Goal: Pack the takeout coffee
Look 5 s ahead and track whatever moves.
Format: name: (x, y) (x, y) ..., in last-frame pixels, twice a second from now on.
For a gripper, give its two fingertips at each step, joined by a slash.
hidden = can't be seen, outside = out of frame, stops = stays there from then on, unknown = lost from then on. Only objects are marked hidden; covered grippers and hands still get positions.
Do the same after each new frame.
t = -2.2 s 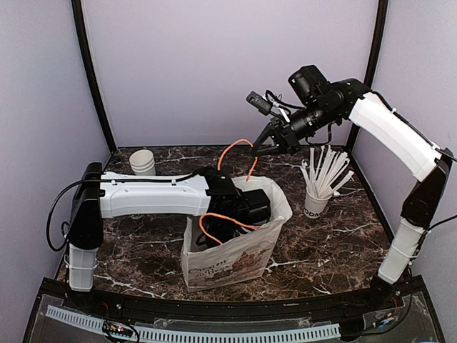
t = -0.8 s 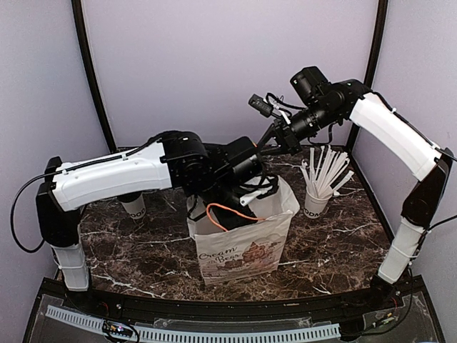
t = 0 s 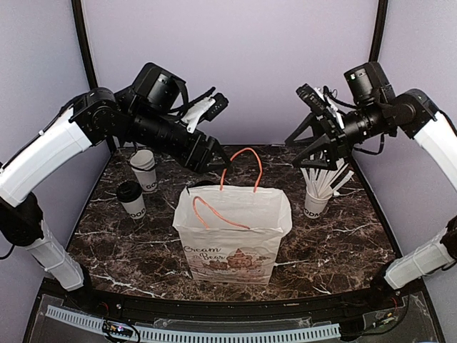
white paper bag with orange handles: (232, 233) (232, 233) (225, 236) (225, 236) (225, 235) (227, 232) (229, 186) (230, 200) (240, 201) (234, 199) (229, 195)
robot's left gripper: (215, 156)/(230, 166) (236, 175)/(248, 183) (215, 176)/(226, 188) (206, 148)/(222, 159) (224, 167)/(228, 170) (227, 161)/(227, 161) (232, 114)/(233, 114) (229, 113)/(230, 113) (229, 115)/(229, 115) (226, 112)/(226, 112) (220, 106)/(220, 106)
robot's right gripper: (292, 163)/(287, 144) (283, 200)/(272, 178) (295, 190)/(291, 171) (268, 207)/(253, 186) (236, 239)/(226, 221) (221, 211)/(220, 211) (224, 159)/(224, 159) (217, 137)/(217, 137) (216, 125)/(215, 125) (216, 137)/(216, 137) (213, 148)/(213, 148)

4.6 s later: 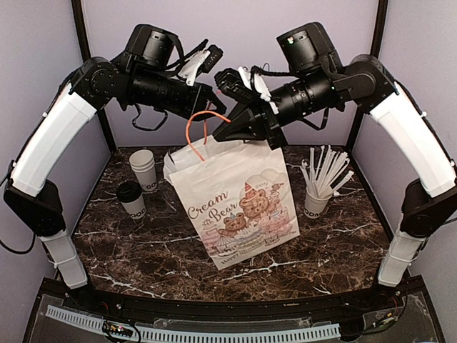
white paper bag with orange handles: (233, 199) (227, 194) (223, 193) (252, 222) (260, 222) (260, 222) (255, 215) (239, 191) (225, 173) (224, 178) (225, 187)
robot's left gripper: (224, 110)/(225, 111) (220, 106)/(220, 106) (218, 109)/(218, 109) (199, 109)/(227, 119) (199, 138)/(221, 149) (231, 154)/(247, 164) (262, 156)/(262, 157) (244, 102)/(244, 102) (235, 91)/(235, 92) (233, 96)/(234, 96) (226, 100)/(239, 104)
robot's right gripper: (216, 138)/(215, 137) (213, 148)/(213, 148) (212, 149)/(212, 148) (220, 172)/(210, 137) (254, 150)/(247, 118) (276, 208)/(263, 181) (256, 189)/(256, 188) (242, 131)/(242, 131) (229, 128)/(229, 128) (227, 129)/(227, 128) (226, 139)/(223, 127)

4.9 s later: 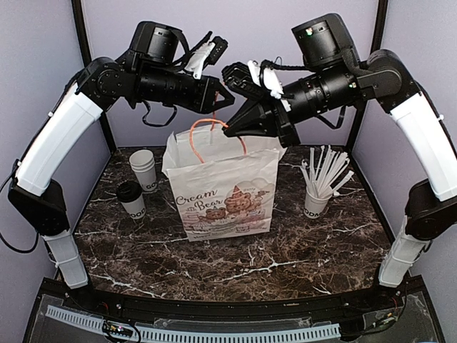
white paper bag with orange handles: (224, 183) (230, 203) (231, 207) (233, 207) (234, 203) (226, 195) (224, 247) (215, 289) (212, 250) (226, 200) (226, 192)
brown cardboard cup carrier: hidden hidden hidden hidden hidden (223, 204) (223, 250) (223, 280) (221, 264) (218, 213) hidden
robot's left gripper: (232, 101)/(234, 101) (207, 100)/(236, 110) (211, 145)/(226, 159) (212, 161)/(218, 167) (216, 167)/(216, 168) (195, 171)/(195, 171) (200, 210)/(200, 211) (193, 253)/(193, 254) (194, 207)/(194, 208) (209, 178)/(209, 178) (197, 144)/(209, 161)
robot's right gripper: (225, 133)/(225, 132) (231, 140)/(228, 111) (295, 152)/(297, 137) (336, 161)/(341, 152) (379, 165)/(386, 164) (392, 176)/(400, 177) (391, 179)/(399, 180) (389, 182)/(397, 183) (387, 181)/(395, 182) (385, 180)/(394, 180) (384, 179)/(392, 180)

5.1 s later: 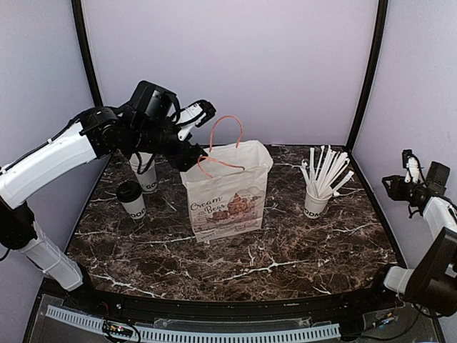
white coffee cup with black lid: (131, 200) (131, 200) (131, 200) (132, 200) (133, 198) (135, 197) (144, 205) (169, 234) (227, 265) (274, 257) (281, 257)
robot's left gripper: (191, 137)/(206, 157) (116, 140)/(143, 148) (115, 177)/(141, 179) (117, 184)/(141, 186) (119, 187)/(140, 189) (120, 188)/(139, 189) (131, 184)/(151, 190) (152, 218)/(169, 232) (223, 240)/(236, 264) (273, 237)/(287, 258) (275, 235)/(292, 260)

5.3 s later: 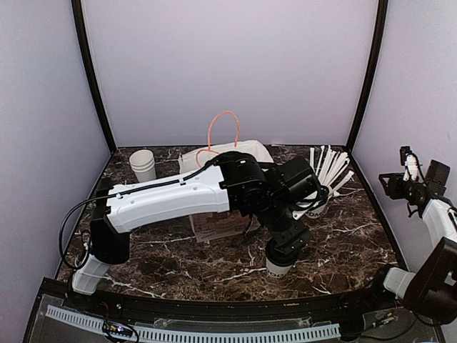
white coffee cup with black lid: (281, 257) (281, 257) (281, 257) (281, 257) (281, 257) (281, 257) (281, 256) (282, 253) (278, 234) (267, 198) (259, 130)
robot's left gripper: (284, 221)/(302, 247) (266, 146)/(291, 184) (169, 106)/(203, 117) (143, 138)/(174, 137) (138, 137)/(169, 133) (140, 144)/(171, 142) (142, 146)/(172, 144) (151, 146)/(182, 147) (156, 140)/(186, 142) (184, 140)/(206, 145) (192, 140)/(211, 150)
robot's right gripper: (380, 176)/(389, 176) (366, 130)/(374, 123) (318, 154)/(319, 140) (296, 245)/(287, 220) (289, 259)/(279, 232) (286, 262)/(277, 236) (286, 262)/(278, 238) (287, 261)/(279, 236) (286, 242)/(277, 218) (280, 203)/(268, 175) (272, 133)/(271, 101)

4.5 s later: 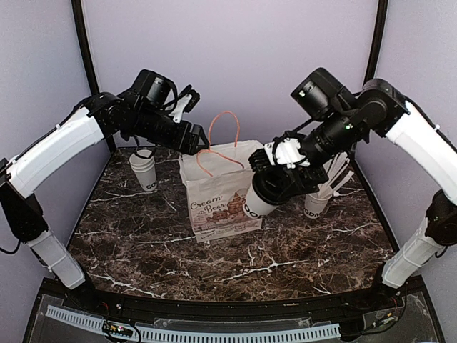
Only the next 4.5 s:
white paper bag with orange handles: (226, 189) (226, 189) (226, 191) (231, 197) (237, 206) (240, 216) (242, 220) (244, 227) (247, 234) (249, 238)
brown cardboard cup carrier: hidden hidden hidden hidden (231, 213) (237, 215) (236, 222) (235, 228) (237, 231) (239, 232)
white coffee cup with black lid: (266, 195) (259, 125) (251, 145) (256, 178) (264, 195) (267, 196) (266, 205) (264, 214) (260, 219) (258, 222)
robot's left gripper: (186, 140)/(207, 146) (192, 141)/(212, 150) (195, 142)/(215, 153) (176, 129)/(199, 138) (195, 168)/(213, 173) (215, 190)/(230, 196) (223, 198)/(237, 204) (228, 204)/(241, 209) stops
robot's right gripper: (279, 198)/(267, 169) (271, 131)/(272, 99) (254, 153)/(256, 126) (266, 183)/(262, 153) (277, 203)/(270, 173) (276, 207)/(268, 177) (269, 217)/(258, 189) (279, 236)/(265, 211) (270, 236)/(256, 213) (268, 240)/(253, 218)

